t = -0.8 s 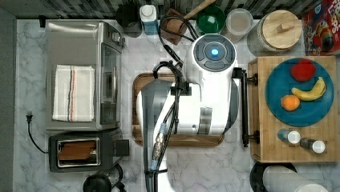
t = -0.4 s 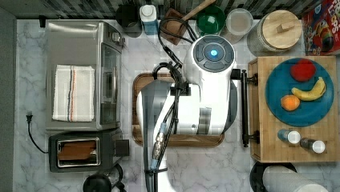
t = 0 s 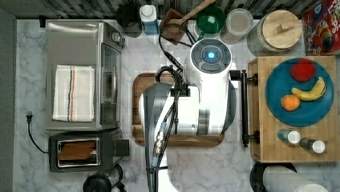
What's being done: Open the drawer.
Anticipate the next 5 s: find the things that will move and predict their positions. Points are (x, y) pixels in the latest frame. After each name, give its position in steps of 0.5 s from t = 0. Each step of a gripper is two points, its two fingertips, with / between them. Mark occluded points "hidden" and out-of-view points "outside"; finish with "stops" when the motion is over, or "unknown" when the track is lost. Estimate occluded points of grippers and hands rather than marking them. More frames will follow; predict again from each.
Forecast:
gripper: (204, 100)/(183, 82) (215, 96)/(190, 90) (237, 94)/(212, 91) (258, 97)/(233, 93) (258, 88)/(233, 86) (253, 96)/(230, 94) (253, 99)/(231, 96) (250, 97)/(228, 95) (249, 98)/(227, 96) stops

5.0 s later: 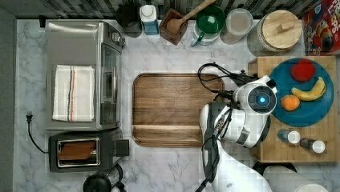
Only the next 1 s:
wooden drawer with black handle: (284, 109) (268, 109) (246, 109)
gripper: (247, 99)/(226, 94) (227, 98)/(207, 91) (197, 100)/(176, 97)

